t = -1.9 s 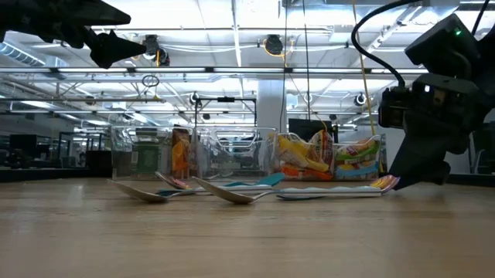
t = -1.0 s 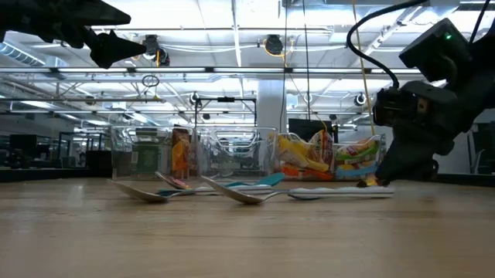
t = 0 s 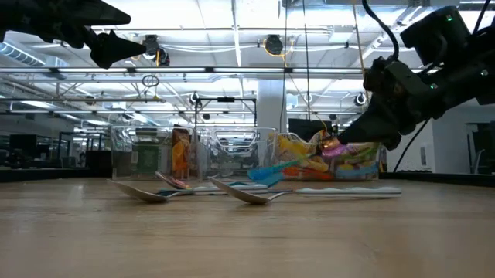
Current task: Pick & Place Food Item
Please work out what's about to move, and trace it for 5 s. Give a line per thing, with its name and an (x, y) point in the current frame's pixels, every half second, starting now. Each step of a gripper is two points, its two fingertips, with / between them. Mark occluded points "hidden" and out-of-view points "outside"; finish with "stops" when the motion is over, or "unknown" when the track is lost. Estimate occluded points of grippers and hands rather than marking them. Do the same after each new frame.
iridescent spoon with teal handle: (299, 160) (271, 118) (243, 76) (242, 101) (239, 131) (233, 155) (227, 175) stops
robot's right gripper: (341, 133)/(341, 133) (331, 110)/(331, 110) (285, 67)/(285, 67) (274, 70)/(274, 70) (266, 111)/(266, 111) (261, 112)/(261, 109) (256, 80)/(260, 74) (260, 37)/(259, 38) (294, 32)/(279, 51) (347, 168)/(321, 168) (363, 202)/(354, 200)

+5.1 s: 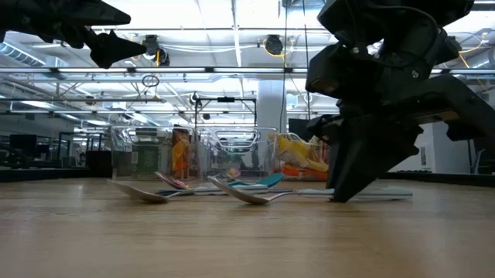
silver spoon with patterned white handle: (309, 193) (307, 110) (304, 80) (303, 84) (306, 86) (303, 86) (300, 85) (299, 80) (299, 80) (290, 90) (273, 108)
robot's left gripper: (148, 47)/(131, 18) (148, 47)/(131, 18) (148, 47)/(131, 18) outside (168, 16)/outside (242, 37)/(260, 16) (258, 52)/(279, 36) (259, 58)/(276, 44) (268, 51)/(268, 51) (250, 26)/(250, 26) (240, 31)/(240, 31)
robot's right gripper: (360, 202)/(356, 201) (336, 119)/(335, 119) (306, 81)/(306, 81) (311, 89)/(311, 88) (308, 88)/(309, 88) (308, 90)/(309, 89) (307, 91)/(308, 91) (306, 86)/(307, 85) (305, 85)/(306, 84) (301, 83)/(308, 80) (303, 62)/(310, 66)

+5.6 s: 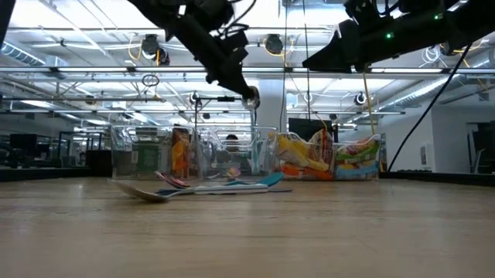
silver spoon with patterned white handle: (254, 130) (247, 139) (243, 141) (242, 141) (241, 159) (240, 172) stops
robot's left gripper: (251, 96)/(251, 96) (244, 107)/(244, 107) (239, 111)/(240, 111) (239, 110)/(239, 110) (237, 109)/(240, 109) (229, 94)/(238, 96) (236, 92)/(244, 85) (226, 109)/(223, 89) (160, 158)/(174, 140) (141, 180)/(162, 164) (154, 198)/(175, 181)
robot's right gripper: (306, 66)/(312, 69) (306, 66)/(312, 69) (306, 66)/(312, 69) (306, 66)/(312, 70) (306, 67)/(312, 70) (306, 67)/(312, 70) (305, 68)/(308, 76) (304, 77)/(305, 87) stops

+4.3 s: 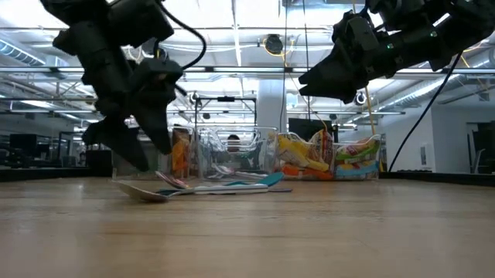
iridescent spoon with teal handle: (209, 186) (209, 186) (220, 181) (232, 176) (247, 162) (272, 114) (278, 81) (276, 85) (277, 85) (281, 81) (282, 70)
teal plastic spoon: (246, 184) (246, 184) (233, 177) (221, 171) (221, 169) (267, 182) (285, 193) stops
robot's left gripper: (150, 170)/(170, 154) (152, 185)/(173, 167) (158, 195)/(170, 185) (175, 182)/(176, 181) (202, 144)/(202, 143) (226, 104)/(226, 104) (239, 64)/(239, 64) (236, 68)/(236, 68) (236, 68)/(236, 68) (251, 54)/(251, 54) (269, 29)/(270, 29)
robot's right gripper: (302, 80)/(304, 90) (302, 79)/(303, 89) (302, 78)/(303, 89) (301, 78)/(303, 89) (301, 78)/(303, 89) (301, 78)/(303, 89) (304, 83)/(304, 94) (308, 85)/(306, 97) (307, 91)/(306, 93) (308, 94)/(308, 94) (292, 90)/(292, 90)

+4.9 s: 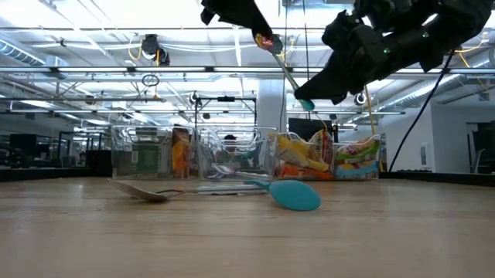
iridescent spoon with teal handle: (284, 69) (276, 72) (270, 75) (259, 60) (252, 101) (258, 138) (256, 164) (254, 173) (254, 173) (250, 172) (249, 173)
clear plastic bin: (237, 154) (237, 154) (237, 154) (237, 154) (237, 154) (242, 153) (247, 152) (248, 152) (248, 152) (243, 153) (242, 154)
robot's left gripper: (268, 31)/(269, 30) (270, 29)/(270, 29) (272, 25)/(273, 25) (260, 19)/(260, 19) (248, 59)/(248, 59) (260, 119)/(260, 119) (257, 132)/(260, 132) (250, 110)/(259, 111) (263, 113)/(267, 108) (236, 131)/(245, 135) (224, 140)/(234, 143)
robot's right gripper: (297, 89)/(297, 89) (274, 97)/(274, 97) (272, 96)/(272, 97) (285, 85)/(285, 94) (301, 74)/(299, 87) (300, 75)/(298, 86) (300, 74)/(298, 85) (300, 75)/(298, 86) (301, 71)/(298, 83) stops

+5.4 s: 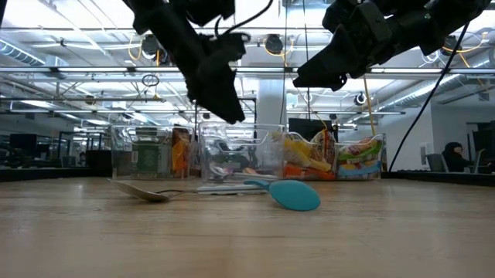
teal plastic spoon: (285, 193) (285, 193) (285, 193) (285, 193) (285, 193) (285, 193) (287, 188) (289, 183) (271, 66) (247, 24) (224, 9)
robot's left gripper: (236, 123)/(244, 120) (233, 121)/(239, 122) (222, 124)/(231, 128) (226, 86)/(235, 84) (223, 100)/(221, 85) (283, 134)/(266, 140) (275, 182)/(255, 192) (271, 190)/(266, 193) (262, 69)/(261, 68) (235, 6)/(233, 3) outside
robot's right gripper: (301, 70)/(298, 81) (301, 70)/(297, 81) (300, 70)/(297, 81) (300, 70)/(297, 81) (301, 70)/(297, 81) (300, 68)/(297, 79) (300, 68)/(297, 79) (300, 68)/(297, 79) (303, 66)/(300, 77) (306, 62)/(305, 72) (270, 7)/(263, 28)

